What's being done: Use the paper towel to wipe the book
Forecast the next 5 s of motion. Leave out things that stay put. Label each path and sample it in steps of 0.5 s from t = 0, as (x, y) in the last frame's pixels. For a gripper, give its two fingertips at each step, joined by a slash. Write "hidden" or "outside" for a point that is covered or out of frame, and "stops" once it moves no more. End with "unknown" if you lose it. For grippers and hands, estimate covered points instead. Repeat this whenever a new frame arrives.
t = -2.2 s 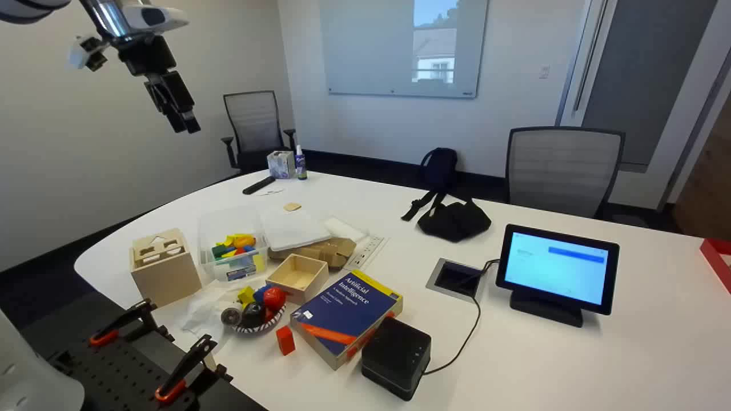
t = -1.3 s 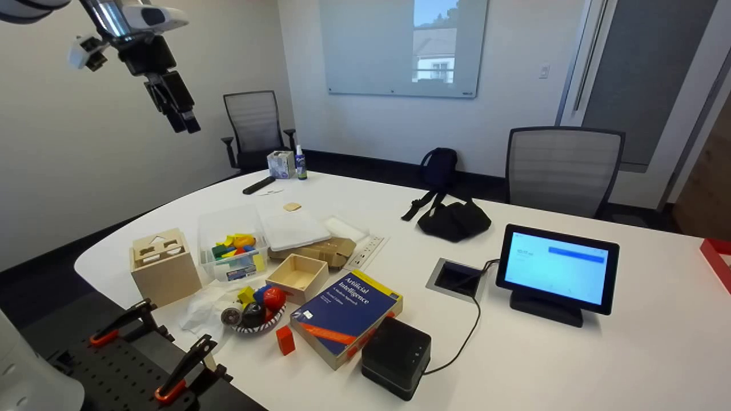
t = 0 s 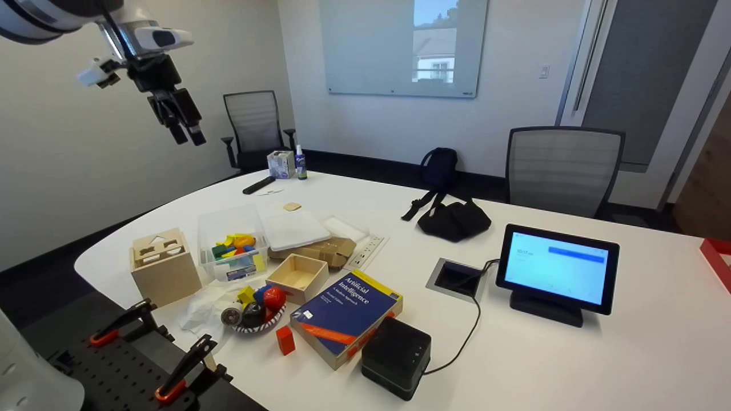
gripper: (202, 143)/(184, 142) (207, 188)/(184, 185) (206, 230)/(179, 225) (206, 260)/(178, 255) (216, 280)/(186, 278) (220, 288)/(190, 288) (225, 297)/(195, 298) (228, 304)/(198, 306) (220, 310)/(206, 311) (214, 310)/(213, 310) (205, 305)/(204, 305)

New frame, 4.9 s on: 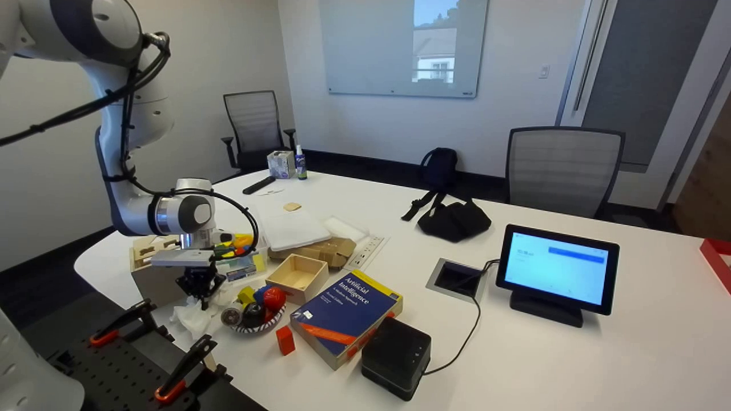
white paper towel: (202, 311) (200, 283) (228, 263) (271, 260) (309, 270) (344, 282) (356, 287) (365, 291) (354, 287) (349, 293) (350, 312)
gripper: (205, 308)/(204, 308) (201, 281)/(200, 281) (229, 259)/(228, 258) (281, 254)/(280, 254) (314, 267)/(313, 266) (351, 276)/(350, 276) (367, 284)/(367, 283) (369, 291)/(368, 290) (355, 282)/(354, 281) (352, 289)/(351, 288) (357, 313)/(356, 312)

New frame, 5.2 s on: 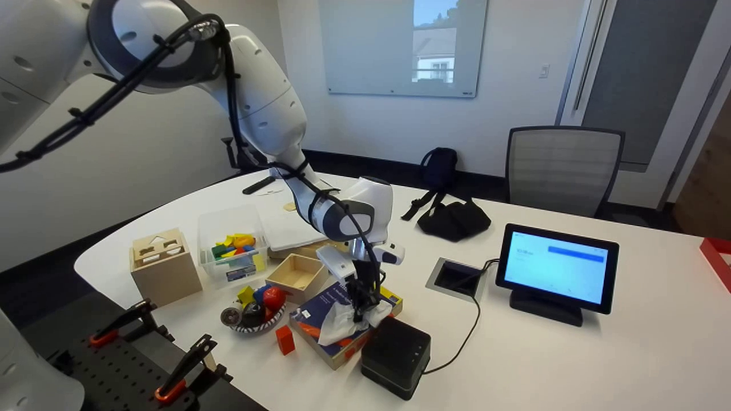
white paper towel: (351, 320) (342, 311) (330, 297) (327, 298) (322, 317) (330, 332) (326, 317) (311, 308) (319, 319) (347, 318) (355, 304)
gripper: (358, 321)/(358, 320) (348, 312)/(348, 311) (336, 296)/(336, 296) (331, 297)/(331, 296) (326, 318)/(325, 318) (337, 334)/(337, 334) (332, 319)/(331, 318) (313, 307)/(313, 307) (322, 322)/(321, 321) (355, 316)/(355, 316) (366, 305)/(365, 304)

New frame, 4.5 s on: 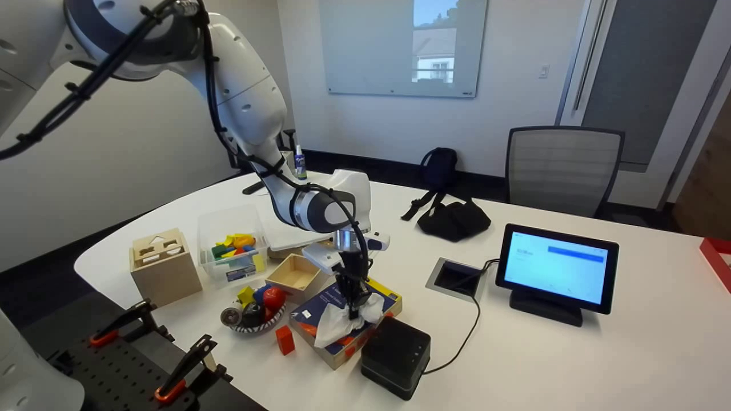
white paper towel: (346, 319) (355, 305) (360, 291) (348, 282) (340, 281) (319, 257) (247, 248) (211, 266) (179, 287) (186, 304) (200, 309)
gripper: (354, 318)/(353, 317) (365, 305)/(365, 305) (369, 290)/(368, 289) (354, 281)/(353, 281) (346, 289)/(346, 288) (322, 257)/(322, 257) (251, 244)/(251, 243) (189, 271)/(188, 271) (184, 286)/(184, 286) (188, 304)/(187, 303) (205, 307)/(203, 306)

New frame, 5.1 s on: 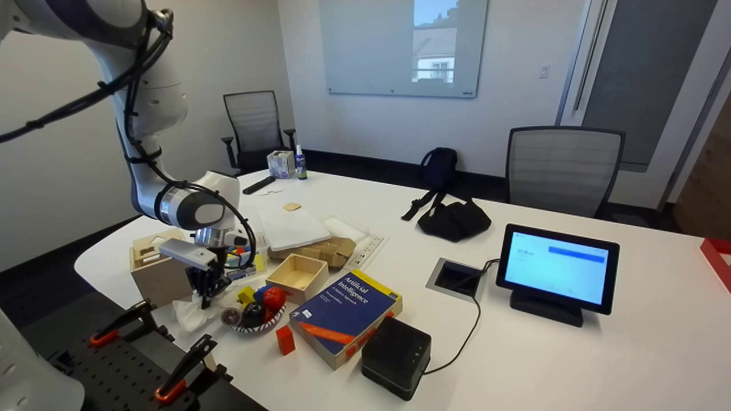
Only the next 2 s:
gripper: (206, 307)/(203, 306) (211, 304)/(192, 297) (206, 298)/(178, 288) (216, 254)/(186, 249) (217, 204)/(186, 202)

